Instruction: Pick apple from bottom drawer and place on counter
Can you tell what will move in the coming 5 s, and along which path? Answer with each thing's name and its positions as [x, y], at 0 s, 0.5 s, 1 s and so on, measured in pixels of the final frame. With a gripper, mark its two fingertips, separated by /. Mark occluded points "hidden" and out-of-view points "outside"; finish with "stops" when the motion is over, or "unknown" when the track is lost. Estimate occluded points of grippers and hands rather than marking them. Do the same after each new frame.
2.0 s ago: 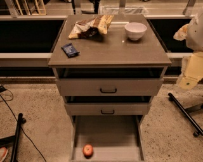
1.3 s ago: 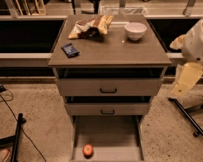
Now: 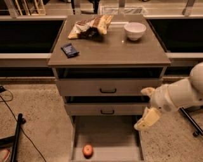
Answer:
robot gripper with yellow fingers: [141, 92]/[135, 128] [132, 101]/[126, 135] [123, 110]/[118, 142] [115, 117]/[110, 147] [110, 117]/[103, 147] [107, 120]/[102, 149] [98, 127]/[99, 154] [93, 133]/[96, 157] [90, 140]/[91, 157] [87, 141]/[88, 158] [85, 144]/[85, 158]

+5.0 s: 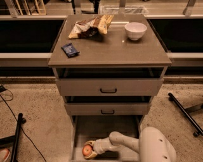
red apple: [88, 151] [89, 148] [96, 137] [108, 122] [122, 109] [130, 101] [129, 93] [130, 69] [135, 50] [138, 53] [135, 54]
robot gripper with yellow fingers: [85, 144]/[85, 158] [85, 142]/[86, 156] [92, 131]/[93, 145] [103, 116]/[105, 130] [116, 103]/[119, 118] [124, 94]/[127, 109] [123, 86]/[126, 102] [123, 62]/[126, 77] [129, 43]/[130, 58] [134, 46]/[131, 59] [134, 47]/[127, 58]

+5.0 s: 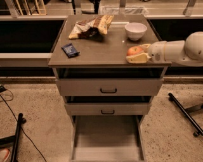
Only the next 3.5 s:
red apple: [135, 54] [135, 53] [134, 52] [137, 48] [141, 42] [140, 42] [141, 42] [135, 40]
robot gripper with yellow fingers: [134, 47]/[127, 58] [134, 46]/[126, 58] [134, 46]/[126, 57] [137, 41]/[129, 53] [139, 35]/[132, 47] [139, 35]/[132, 47] [139, 34]/[132, 46] [147, 31]/[132, 53]

